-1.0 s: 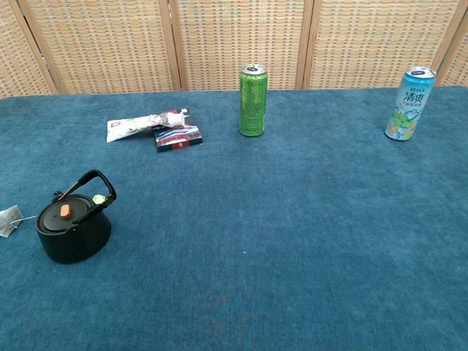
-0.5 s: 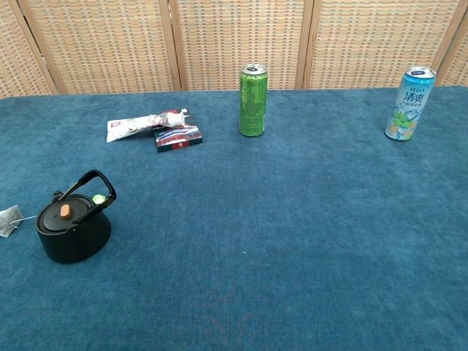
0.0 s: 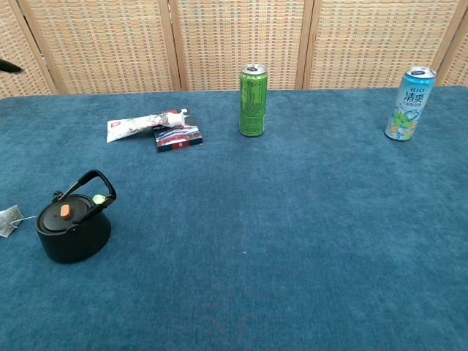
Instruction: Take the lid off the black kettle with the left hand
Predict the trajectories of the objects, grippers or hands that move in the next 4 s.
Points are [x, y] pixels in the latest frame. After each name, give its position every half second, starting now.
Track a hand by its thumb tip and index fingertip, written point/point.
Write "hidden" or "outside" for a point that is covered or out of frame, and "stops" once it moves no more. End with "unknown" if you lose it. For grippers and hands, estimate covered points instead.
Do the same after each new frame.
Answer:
black kettle lid with orange knob: [64, 215] [64, 215] [64, 215] [64, 215] [64, 215] [61, 192] [35, 188] hidden [3, 257]
five-fingered robot hand: outside [23, 194]/[54, 173] [45, 202]/[69, 189] [57, 214]/[79, 204] [60, 215]/[73, 209] [55, 192]/[66, 185] [27, 187]/[39, 179] outside [0, 230]/[36, 175]

